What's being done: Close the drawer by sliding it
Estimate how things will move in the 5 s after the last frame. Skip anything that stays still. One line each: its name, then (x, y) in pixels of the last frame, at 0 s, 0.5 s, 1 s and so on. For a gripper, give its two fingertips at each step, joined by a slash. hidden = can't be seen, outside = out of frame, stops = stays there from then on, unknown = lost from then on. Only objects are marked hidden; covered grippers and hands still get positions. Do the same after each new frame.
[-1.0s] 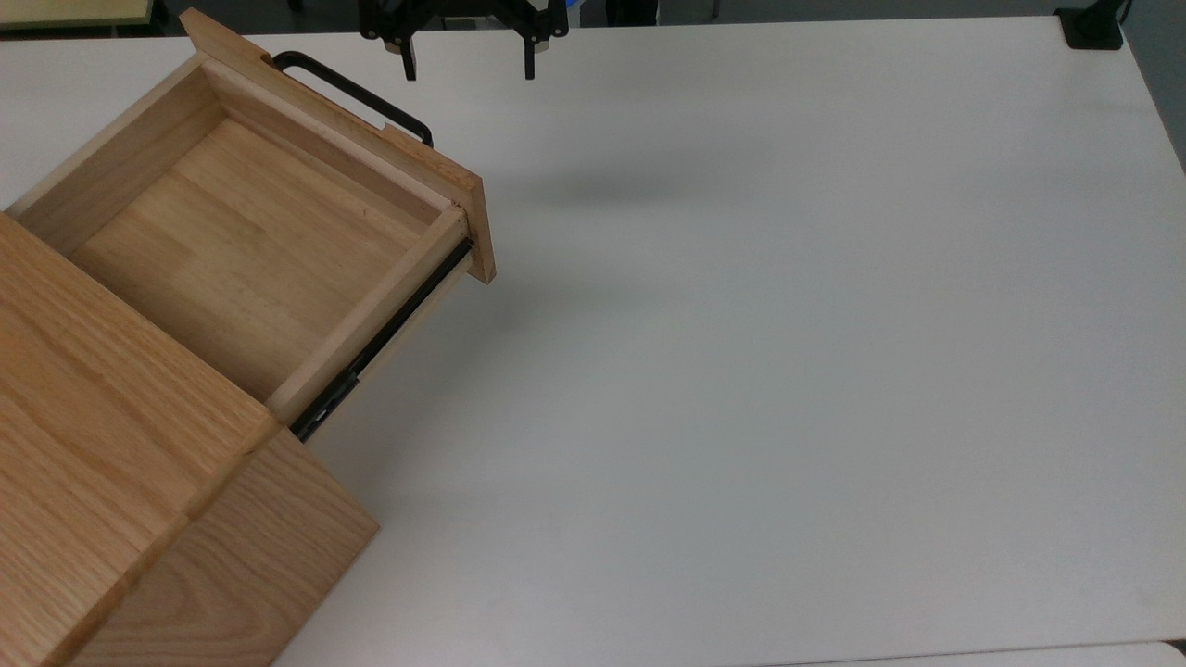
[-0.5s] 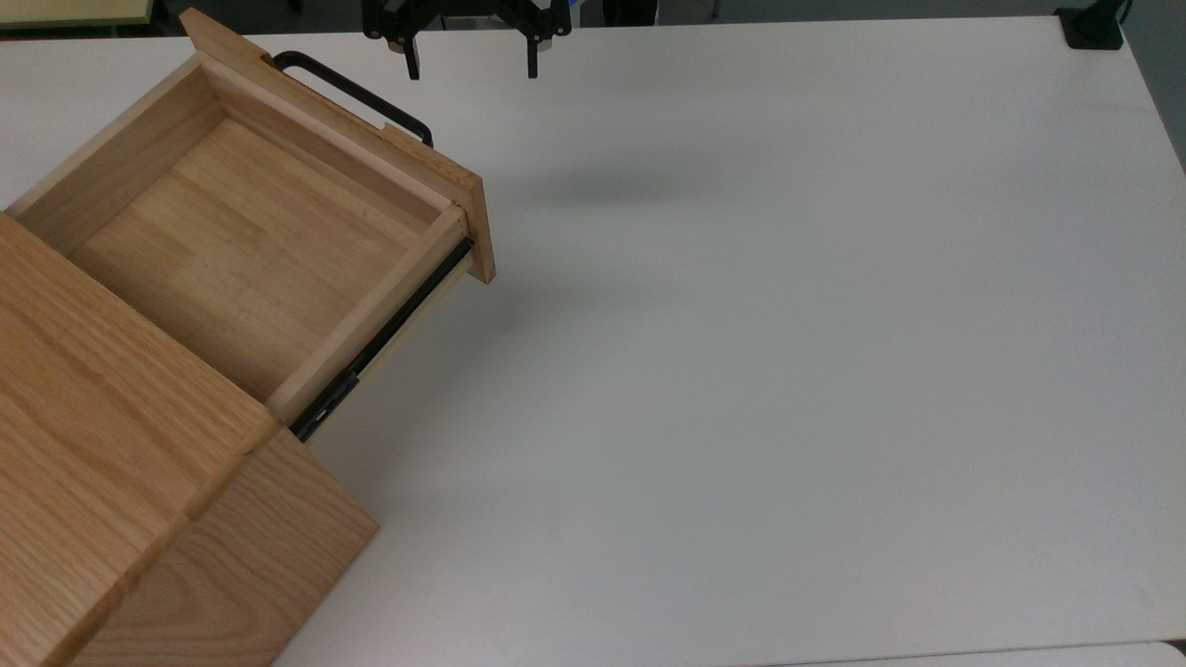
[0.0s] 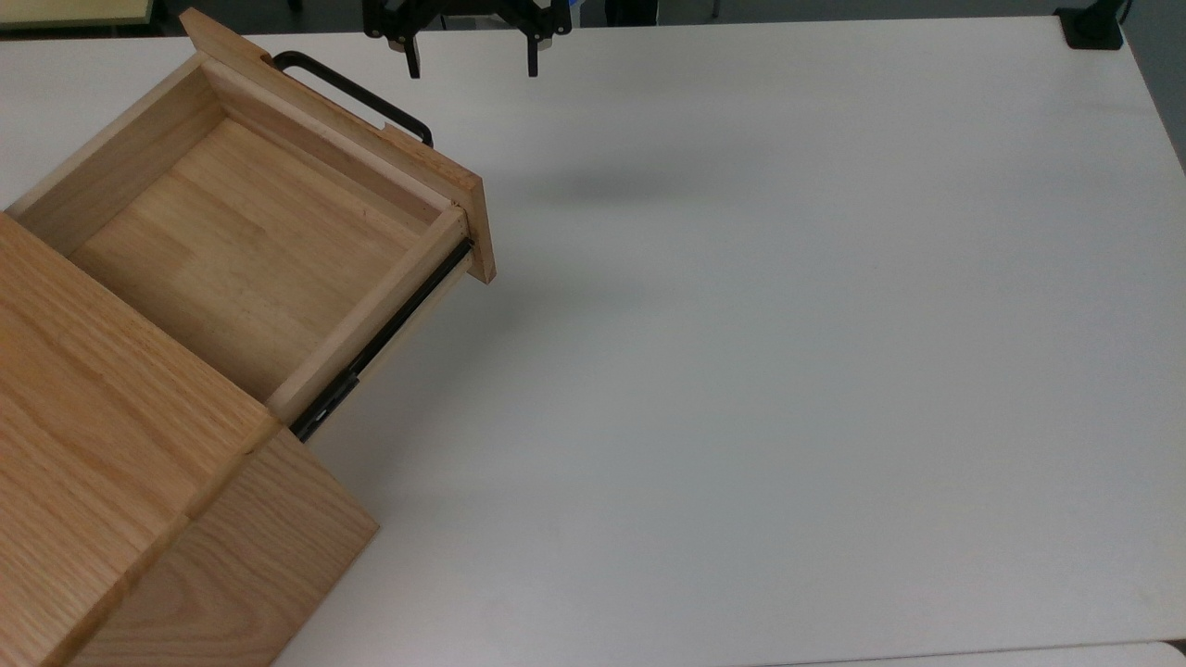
wooden drawer with black handle: (259, 241) (259, 241) (259, 241) (259, 241) (259, 241) (234, 264) (156, 344) (68, 433) (51, 451) stops
gripper: (422, 74)/(530, 73) (422, 74)/(530, 72) (423, 69)/(529, 60) (404, 33)/(498, 33) (416, 68)/(439, 77) (360, 119)/(366, 122) (288, 194)/(294, 198) (187, 270)/(192, 274) (166, 290)/(172, 295) (227, 219)/(247, 233) (434, 56)/(534, 90)

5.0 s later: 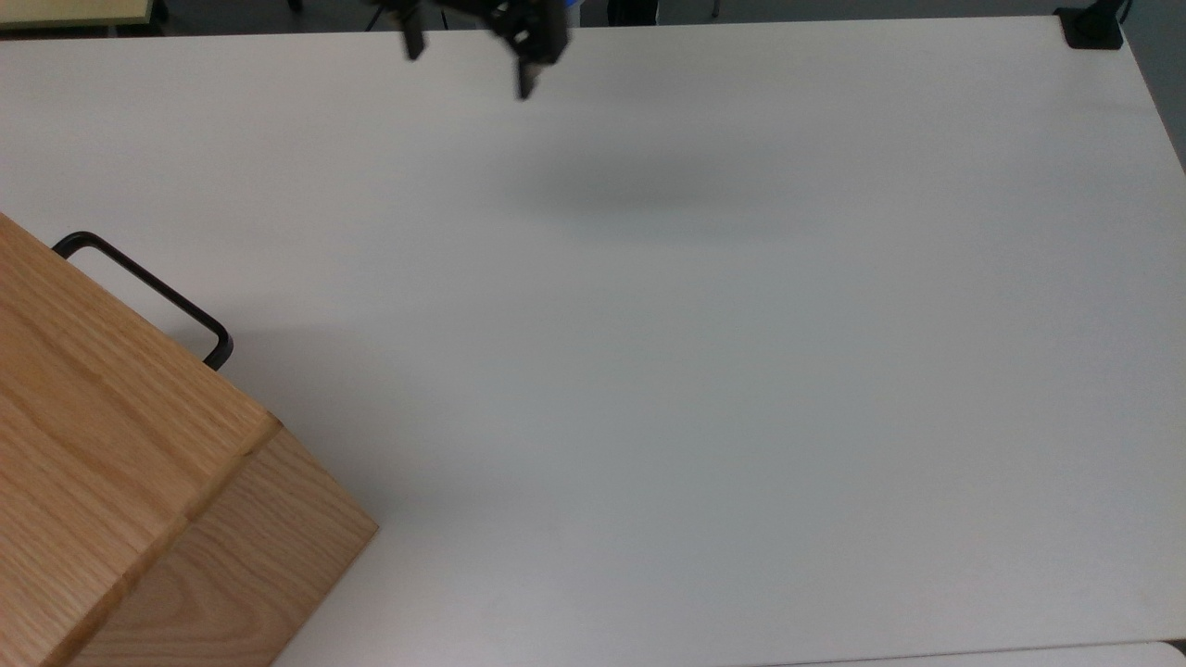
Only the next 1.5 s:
gripper: (428, 59)/(527, 93) (501, 36)/(606, 57) (406, 52)/(518, 55) (424, 52)/(536, 53)

